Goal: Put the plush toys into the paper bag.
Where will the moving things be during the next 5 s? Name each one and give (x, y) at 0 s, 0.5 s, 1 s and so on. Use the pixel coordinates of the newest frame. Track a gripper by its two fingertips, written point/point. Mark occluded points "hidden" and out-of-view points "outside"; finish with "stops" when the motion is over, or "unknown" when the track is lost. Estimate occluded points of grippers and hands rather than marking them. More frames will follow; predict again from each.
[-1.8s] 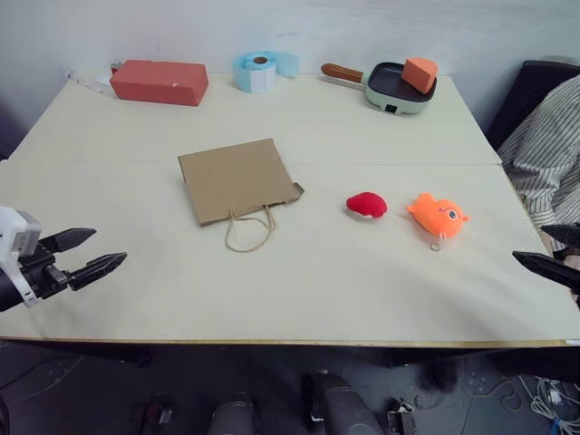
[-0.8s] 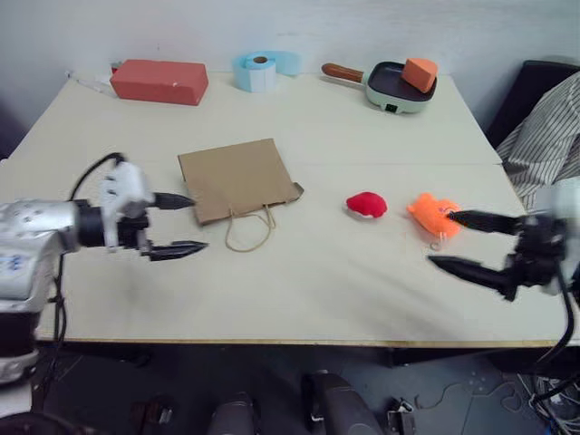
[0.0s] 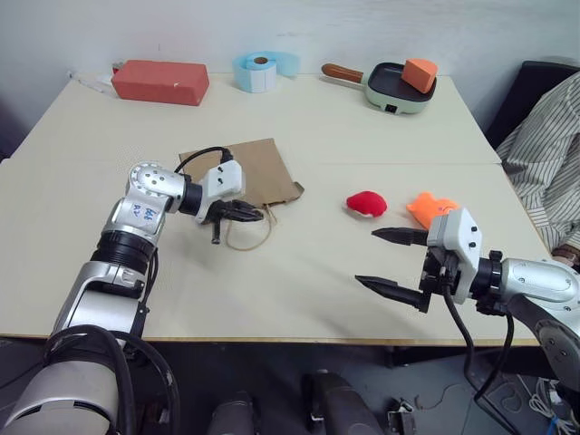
brown paper bag: (238, 180) (268, 201) (286, 214) (282, 215) (285, 212) (287, 208) (289, 214) (295, 215) (302, 214) (309, 214) (310, 214)
orange plush fish: (438, 216) (437, 215) (435, 214) (429, 212) (422, 209) (423, 209) (424, 209) (429, 211) (433, 213) (438, 216) (415, 203)
red plush toy: (366, 205) hidden hidden (360, 203) (354, 201) (355, 201) (356, 201) (360, 202) (364, 203) (368, 204) hidden
left gripper: (261, 213)/(264, 217) (294, 176)/(297, 179) (321, 149)/(324, 152) (332, 139)/(335, 141) (336, 142)/(339, 144) (317, 97)/(321, 99) (302, 104)/(306, 105) (297, 133)/(299, 136) (291, 135)/(294, 137) (285, 136)/(288, 139) (285, 134)/(288, 137)
right gripper: (371, 233)/(354, 276) (337, 223)/(325, 248) (303, 217)/(296, 228) (273, 215)/(269, 225) (259, 209)/(256, 222) (263, 204)/(258, 216) (274, 216)/(270, 227) (311, 227)/(307, 233) (360, 218)/(353, 226) (409, 210)/(399, 219) (403, 194)/(393, 202)

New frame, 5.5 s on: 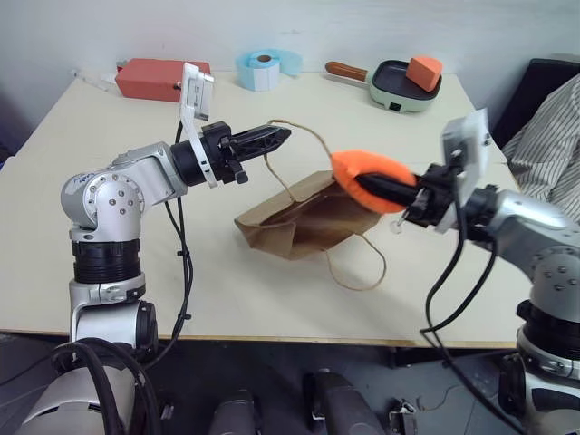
brown paper bag: (308, 215) (295, 207) (285, 208) (274, 194) (285, 195) (278, 195) (275, 195) (275, 194) (271, 191) (271, 192) (274, 184)
orange plush fish: (373, 181) (333, 200) (299, 208) (286, 199) (293, 201) (287, 201) (285, 202) (286, 201) (276, 201) (269, 200) (272, 192)
red plush toy: hidden hidden hidden hidden (365, 201) (363, 195) (346, 195) (315, 183) (294, 180) (295, 197) (302, 197)
left gripper: (288, 130)/(291, 132) (292, 125)/(295, 128) (300, 121)/(303, 124) (283, 111)/(286, 114) (275, 108)/(278, 111) (275, 105)/(279, 107) (278, 105)/(281, 108) (279, 107)/(282, 110) (276, 106)/(279, 109) (276, 108)/(280, 110) (271, 88)/(274, 90)
right gripper: (360, 172)/(354, 179) (321, 192)/(316, 199) (288, 199)/(284, 207) (275, 182)/(262, 198) (373, 169)/(346, 191) (368, 184)/(352, 199) (349, 198)/(341, 206) (312, 187)/(307, 195) (301, 178)/(283, 194) (327, 218)/(306, 250) (320, 246)/(309, 289)

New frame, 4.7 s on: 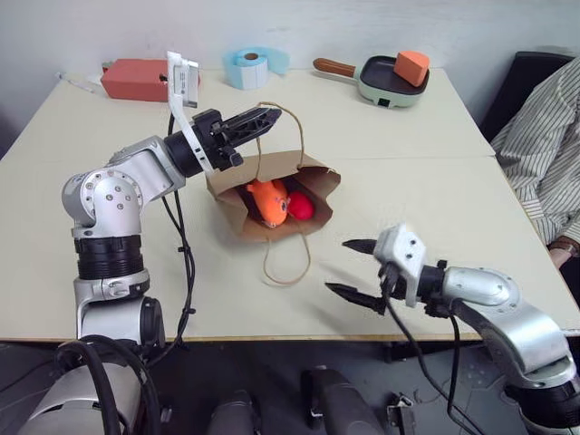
brown paper bag: (273, 194) (275, 178) (272, 179) (274, 176) (270, 178) (284, 196) (288, 199) (294, 199) (297, 197) (310, 193) (326, 210)
orange plush fish: (269, 199) (274, 188) (270, 187) (273, 187) (281, 181) (286, 189) (291, 197) (295, 197) (294, 193) (304, 188) hidden
red plush toy: (299, 206) (304, 191) (301, 194) (306, 189) (301, 163) (300, 169) (304, 173) (310, 175) (310, 173) (320, 170) hidden
left gripper: (278, 110)/(282, 111) (266, 73)/(269, 76) (266, 74)/(270, 77) (268, 70)/(272, 72) (260, 37)/(265, 39) (240, 98)/(246, 100) (175, 111)/(193, 116) (218, 203)/(242, 230) (260, 217)/(280, 245) (277, 208)/(295, 221) (285, 214)/(290, 217)
right gripper: (342, 244)/(324, 284) (305, 248)/(298, 293) (301, 248)/(302, 260) (317, 226)/(320, 232) (341, 139)/(343, 145) (306, 152)/(304, 162) (358, 150)/(346, 198) (345, 192)/(335, 217) (293, 227)/(291, 230) (290, 234)/(288, 237) (371, 241)/(369, 245)

